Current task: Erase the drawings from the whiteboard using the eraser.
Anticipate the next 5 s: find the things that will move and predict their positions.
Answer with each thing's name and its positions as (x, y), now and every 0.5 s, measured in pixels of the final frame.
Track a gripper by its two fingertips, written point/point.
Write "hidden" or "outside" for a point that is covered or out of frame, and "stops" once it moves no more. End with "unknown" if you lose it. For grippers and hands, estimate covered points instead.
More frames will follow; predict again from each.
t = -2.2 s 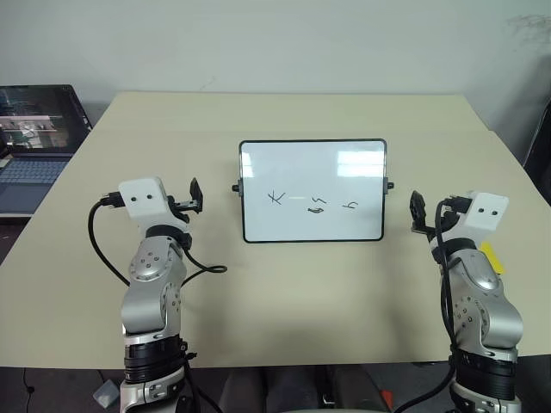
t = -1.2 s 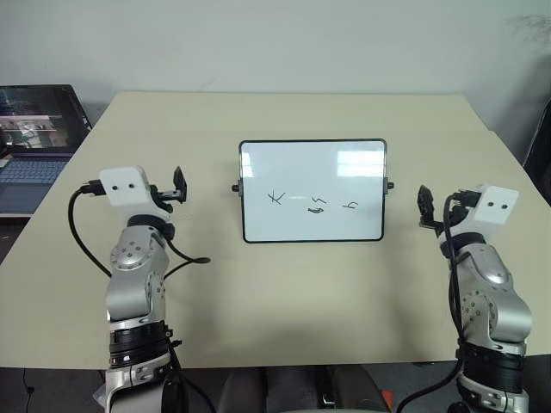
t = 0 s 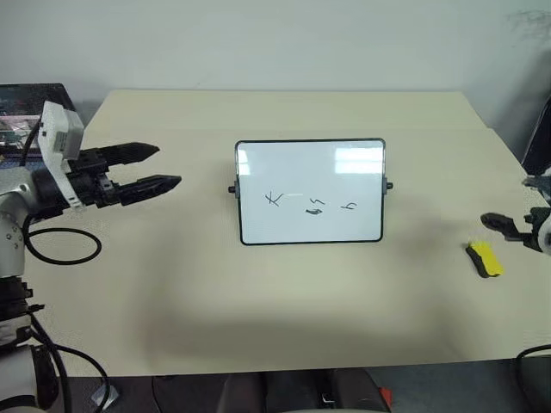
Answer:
yellow and black eraser: (484, 259) (484, 259) (484, 259) (485, 259) (489, 258) (452, 195) (376, 143) (282, 169) hidden hidden hidden
left gripper: (181, 179)/(159, 149) (177, 197)/(160, 168) (177, 199)/(160, 170) (176, 200)/(159, 171) (176, 198)/(157, 170) (177, 195)/(158, 166) (181, 196)/(163, 168) (187, 206)/(169, 176) (189, 211)/(172, 181) (191, 214)/(174, 185) (189, 214)/(172, 185)
right gripper: (481, 218)/(529, 206) (481, 245)/(528, 234) (473, 257)/(517, 247) (473, 258)/(510, 250) (481, 256)/(500, 252) (446, 196)/(461, 188) (371, 149)/(384, 136) (280, 177)/(285, 161) (262, 185)/(265, 168) (262, 191)/(265, 175) (259, 215)/(261, 199)

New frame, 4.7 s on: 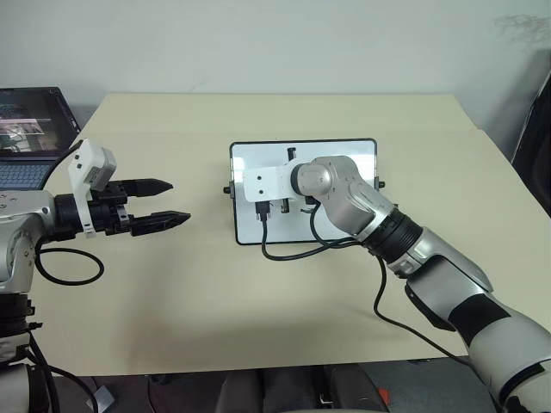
yellow and black eraser: hidden hidden hidden hidden (308, 183) hidden hidden hidden (360, 184) (347, 201) (334, 217)
left gripper: (190, 215)/(173, 186) (189, 213)/(170, 185) (189, 210)/(170, 181) (193, 207)/(176, 178) (197, 205)/(182, 176) stops
right gripper: (260, 196)/(263, 180) (258, 227)/(260, 212) (263, 217)/(264, 201) (285, 204)/(287, 188) (307, 191)/(310, 175) (300, 223)/(303, 207) (318, 218)/(321, 203) (341, 204)/(346, 188) (358, 191)/(364, 176) (346, 208)/(351, 192) (333, 224)/(338, 209)

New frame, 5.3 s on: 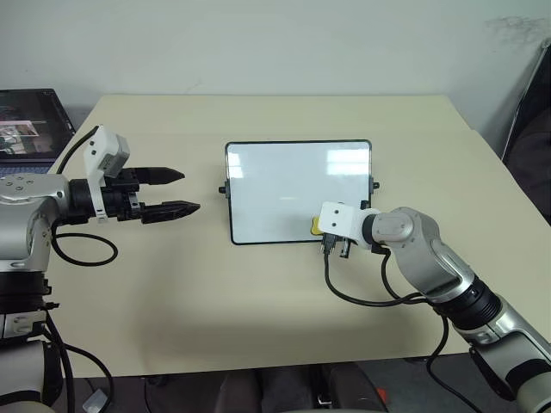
yellow and black eraser: (326, 227) (341, 202) (345, 192) (356, 190) (412, 148) (458, 199) (471, 229) (485, 258) (487, 264) stops
left gripper: (201, 206)/(185, 176) (200, 204)/(185, 175) (200, 203)/(185, 174) (201, 203)/(185, 174) (201, 204)/(186, 175) (203, 205)/(189, 176) (207, 204)/(192, 175) (210, 203)/(195, 174) (185, 175)/(156, 155) (178, 165)/(140, 158) (198, 177)/(161, 177)
right gripper: (325, 234)/(330, 219) (340, 208)/(345, 193) (343, 199)/(349, 183) (354, 196)/(362, 182) (409, 153)/(423, 142) (452, 201)/(471, 191) (461, 228)/(489, 216) (471, 255)/(508, 241) (463, 209)/(503, 198) (419, 186)/(457, 180) (396, 187)/(434, 187)

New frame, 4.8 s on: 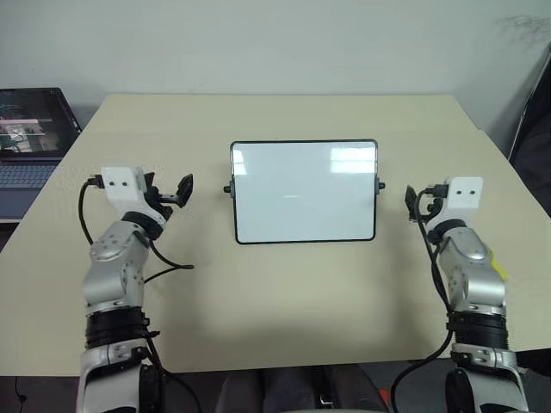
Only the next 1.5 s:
left gripper: (191, 174)/(154, 173) (203, 180)/(166, 180) (211, 184)/(174, 185) (215, 187)/(179, 188)
right gripper: (408, 185)/(446, 185) (391, 190)/(428, 190) (382, 194)/(419, 193) (377, 200)/(413, 198)

